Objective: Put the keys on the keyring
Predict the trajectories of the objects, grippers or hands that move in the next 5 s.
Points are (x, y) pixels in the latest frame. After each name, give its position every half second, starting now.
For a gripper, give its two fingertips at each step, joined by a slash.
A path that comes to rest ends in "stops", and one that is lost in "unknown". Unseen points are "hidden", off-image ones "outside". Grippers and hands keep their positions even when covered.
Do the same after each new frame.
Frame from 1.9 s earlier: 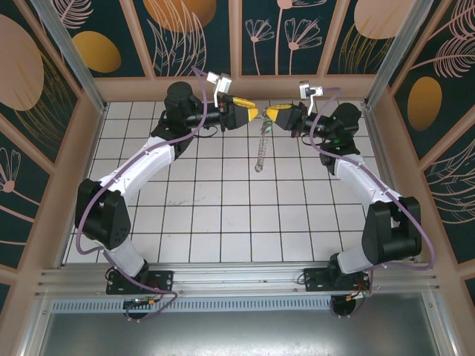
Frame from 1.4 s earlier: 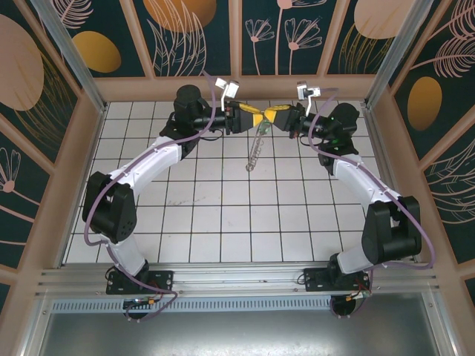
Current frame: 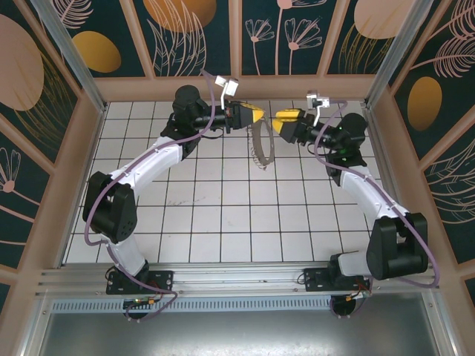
metal keyring holder with rings: (262, 143) (259, 143) (255, 141) (251, 138) (251, 135) (250, 132) (249, 128) (250, 126) (242, 125) (241, 130) (246, 129)
key with green tag: (260, 123) (262, 124) (263, 124) (263, 123) (261, 120) (258, 117) (255, 112) (253, 110) (248, 110) (251, 113) (253, 112)
robot's left gripper: (261, 112)/(261, 112) (260, 113)/(260, 113) (261, 111)/(261, 111) (261, 110)/(261, 110) (259, 108)/(259, 108) (256, 104)/(256, 104) (249, 97)/(249, 97) stops
robot's right gripper: (274, 121)/(277, 114) (260, 126)/(261, 125) (261, 131)/(261, 131) (252, 131)/(252, 131) (246, 129)/(248, 126) (281, 138)/(286, 134) (278, 105)/(281, 105) (260, 104)/(262, 101) (246, 110)/(246, 110) (265, 109)/(265, 109) (262, 98)/(262, 97)

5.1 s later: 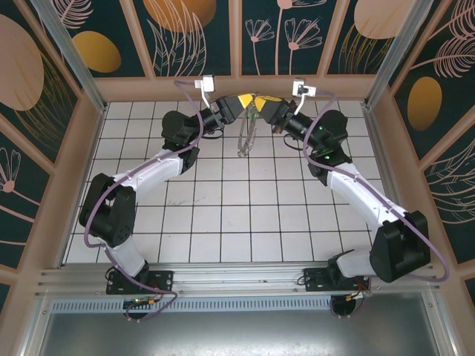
metal keyring holder with rings: (247, 129) (243, 121) (247, 128) (247, 124) (246, 125) (246, 125) (247, 125) (247, 125) (250, 123) (259, 113) (261, 116)
key with green tag: (254, 112) (252, 107) (253, 110) (254, 109) (252, 108) (251, 107) (251, 106) (251, 105) (256, 103) (265, 96) (261, 101)
robot's left gripper: (250, 96)/(250, 96) (249, 95)/(249, 95) (251, 96)/(251, 96) (249, 93)/(249, 93) (248, 93)/(248, 93) (248, 93)/(248, 93) (248, 93)/(248, 93) (247, 93)/(247, 93) (243, 93)/(245, 93) (245, 83)/(249, 86) (250, 89)/(253, 91)
robot's right gripper: (257, 99)/(257, 98) (249, 108)/(249, 107) (269, 112)/(271, 111) (266, 92)/(268, 92) (259, 91)/(260, 90) (256, 92)/(257, 92) (255, 89)/(255, 90) (253, 88)/(253, 88) (266, 85)/(266, 85) (265, 79)/(265, 79) (258, 84)/(258, 84)

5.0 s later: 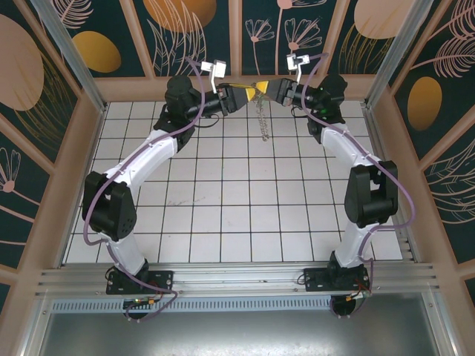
metal keyring holder with rings: (261, 116) (252, 121) (250, 119) (247, 118) (247, 119) (247, 120) (248, 121) (250, 123) (250, 123) (249, 124) (245, 121)
key with green tag: (261, 101) (259, 107) (258, 106) (256, 105) (255, 105) (254, 105) (252, 105) (249, 105) (251, 106) stops
robot's right gripper: (257, 84)/(257, 84) (255, 85)/(255, 85) (255, 87)/(255, 87) (255, 86)/(255, 86) (254, 85)/(254, 85) (252, 86)/(252, 86) (252, 86)/(252, 86) (273, 87)/(273, 87) (259, 104)/(260, 101) (255, 108)/(256, 106) (255, 108)/(255, 108)

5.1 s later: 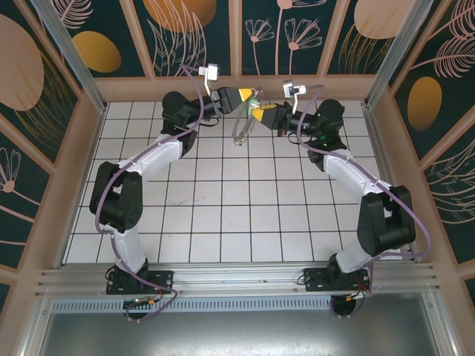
metal keyring holder with rings: (244, 120) (240, 116) (245, 118) (245, 117) (245, 117) (245, 117) (246, 118) (245, 118) (245, 119) (257, 118) (256, 124)
robot's right gripper: (254, 111)/(254, 111) (247, 112)/(247, 112) (263, 125)/(265, 122) (268, 97)/(270, 97) (261, 90)/(262, 91) (258, 88)/(258, 89) (256, 88)/(257, 89) (254, 88)/(254, 89) (256, 86)/(256, 86) (259, 89)/(259, 89) (255, 96)/(255, 96)

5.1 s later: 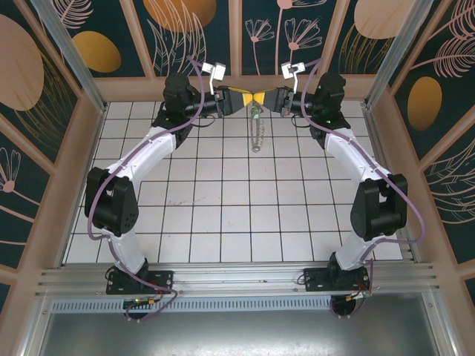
key with green tag: (257, 113) (256, 113) (256, 112) (256, 111) (257, 111) (259, 112) (261, 113) (262, 113) (262, 113) (264, 113) (267, 113)
robot's left gripper: (248, 94)/(250, 96) (250, 96)/(251, 98) (250, 98)/(250, 99) (252, 100)/(253, 100) (253, 99)/(253, 99) (257, 103)/(257, 103) (257, 103)/(257, 103) (259, 104)/(259, 104) stops
robot's right gripper: (255, 96)/(255, 96) (254, 96)/(254, 96) (254, 96)/(254, 96) (254, 94)/(254, 94) (255, 93)/(256, 92) (274, 103)/(278, 100) (260, 121)/(265, 115) (259, 120)/(265, 114) (258, 119)/(258, 118) (260, 122)/(260, 122) (265, 123)/(265, 122)

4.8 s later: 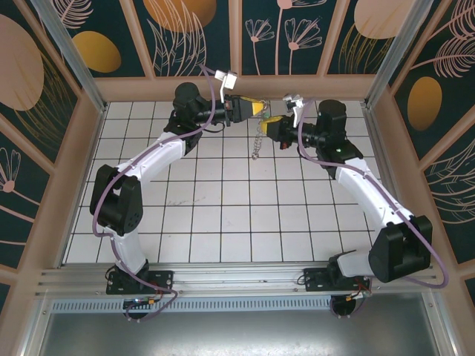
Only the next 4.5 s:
key with green tag: (266, 115) (269, 111) (270, 105) (268, 101) (267, 100) (268, 109) (266, 99) stops
robot's right gripper: (262, 124)/(262, 124) (266, 119)/(266, 119) (269, 112)/(269, 112) (266, 106)/(266, 106) (265, 105)/(266, 105) (266, 119)/(266, 119) (264, 105)/(264, 105) (266, 106)/(266, 105) (268, 108)/(269, 108) (266, 105)/(267, 104)

